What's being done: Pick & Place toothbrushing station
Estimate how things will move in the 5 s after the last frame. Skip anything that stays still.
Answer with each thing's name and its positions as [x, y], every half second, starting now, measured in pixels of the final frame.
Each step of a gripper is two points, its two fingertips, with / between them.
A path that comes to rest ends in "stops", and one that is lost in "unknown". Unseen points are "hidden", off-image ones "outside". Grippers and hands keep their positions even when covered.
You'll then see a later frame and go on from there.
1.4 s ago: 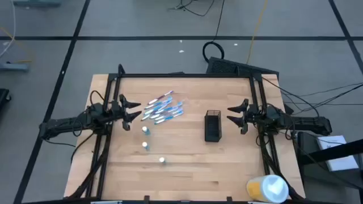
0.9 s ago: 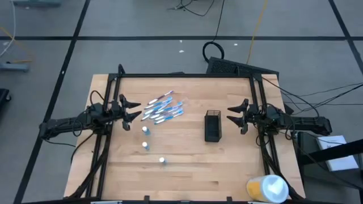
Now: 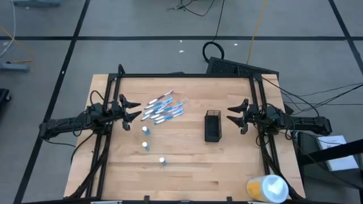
robot's left gripper: [142, 105]/[143, 112] [141, 105]/[143, 112] [142, 105]/[143, 112] [142, 105]/[143, 112] [142, 105]/[143, 112] [142, 105]/[143, 112] [142, 106]/[143, 112] [150, 106]/[151, 113] [142, 112]/[145, 119] [139, 124]/[141, 129] [136, 129]/[138, 135]

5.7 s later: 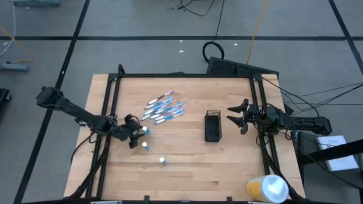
small teal bottle with white cap: [146, 130] [147, 129] [148, 125] stops
small teal bottle with white cap: [146, 146] [146, 146] [147, 145] [147, 145] [145, 146] [146, 146] [146, 146] [147, 146] [147, 146] [150, 142] [162, 128]
robot's left gripper: [144, 128]/[145, 134] [146, 128]/[148, 135] [149, 126]/[150, 133] [148, 125]/[150, 132] [139, 136]/[140, 141] [143, 139]/[143, 145] [145, 144]/[145, 151] [149, 144]/[149, 151] [149, 144]/[149, 150] [153, 145]/[153, 149] [167, 130]/[167, 133]

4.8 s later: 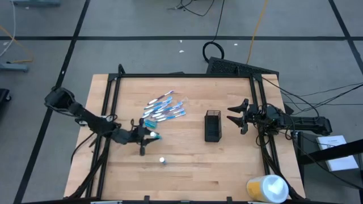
small teal bottle with white cap: [155, 135] [171, 116] [191, 114] [198, 112] [204, 111] [204, 111] [204, 111] [204, 111] [206, 109] [211, 109] [212, 120]
robot's left gripper: [160, 135]/[160, 138] [174, 115]/[175, 118] [193, 114]/[193, 117] [205, 112]/[205, 116] [204, 109]/[204, 113] [204, 110]/[205, 114] [204, 110]/[205, 114] [204, 110]/[205, 114] [207, 108]/[207, 115] [201, 100]/[203, 113] [192, 89]/[194, 101]
robot's right gripper: [226, 117]/[227, 110] [226, 117]/[227, 110] [228, 114]/[228, 107] [223, 114]/[224, 107] [201, 112]/[203, 105] [202, 112]/[204, 104] [203, 111]/[205, 106] [203, 110]/[204, 107] [205, 107]/[206, 105] [213, 110]/[214, 107] [214, 121]/[215, 118]

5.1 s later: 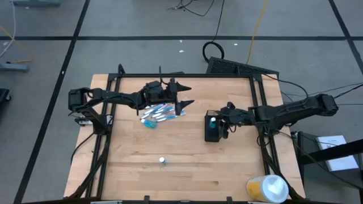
small teal bottle with white cap: [213, 122] [212, 125] [212, 125] [212, 129] [213, 132] stops
robot's left gripper: [192, 89]/[194, 100] [191, 88]/[194, 100] [191, 89]/[194, 101] [190, 91]/[193, 102] [189, 94]/[192, 105] [173, 122]/[172, 135] [169, 145]/[164, 159] [167, 154]/[163, 168] [165, 152]/[161, 166] stops
robot's right gripper: [212, 121]/[213, 119] [213, 123]/[214, 121] [213, 124]/[214, 121] [212, 125]/[214, 119] [211, 123]/[212, 117] [211, 118]/[211, 111] [211, 118]/[212, 111] [212, 127]/[212, 119] [209, 133]/[208, 126] [209, 136]/[208, 128] [210, 139]/[209, 131]

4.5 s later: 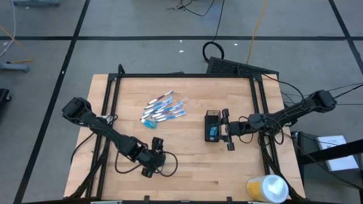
robot's left gripper: [165, 153]/[161, 165] [164, 155]/[162, 163] [167, 157]/[165, 165] [165, 158]/[164, 166] [166, 157]/[165, 164] [166, 157]/[166, 165] [166, 159]/[166, 163] [172, 153]/[172, 157] [180, 139]/[180, 143] [180, 139]/[181, 143] [182, 144]/[181, 148]
robot's right gripper: [209, 136]/[208, 128] [210, 139]/[209, 131] [210, 139]/[209, 131] [210, 139]/[209, 131] [210, 139]/[209, 131] [210, 139]/[209, 131] [210, 139]/[209, 131] [207, 137]/[206, 130] [187, 138]/[188, 131] [178, 142]/[178, 135] [177, 146]/[177, 137]

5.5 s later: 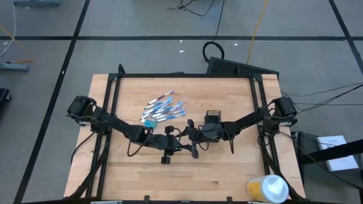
small teal bottle with white cap: [178, 143] [178, 143] [178, 143] [178, 143] [178, 143] [178, 143] [178, 143] [178, 143] [178, 143] [183, 142] [187, 138]
robot's left gripper: [182, 145]/[182, 149] [182, 145]/[182, 149] [182, 145]/[181, 149] [182, 144]/[182, 148] [183, 145]/[182, 149] [182, 145]/[182, 149] [183, 145]/[182, 149] [182, 145]/[182, 149] [182, 145]/[182, 149] [183, 141]/[183, 151] [176, 125]/[179, 139]
robot's right gripper: [176, 146]/[175, 137] [176, 149]/[175, 139] [175, 147]/[174, 136] [175, 145]/[174, 134] [174, 148]/[173, 137] [175, 149]/[175, 139] [175, 148]/[174, 140] [174, 146]/[174, 143] [175, 146]/[174, 143] [177, 147]/[177, 143] [192, 130]/[192, 127]

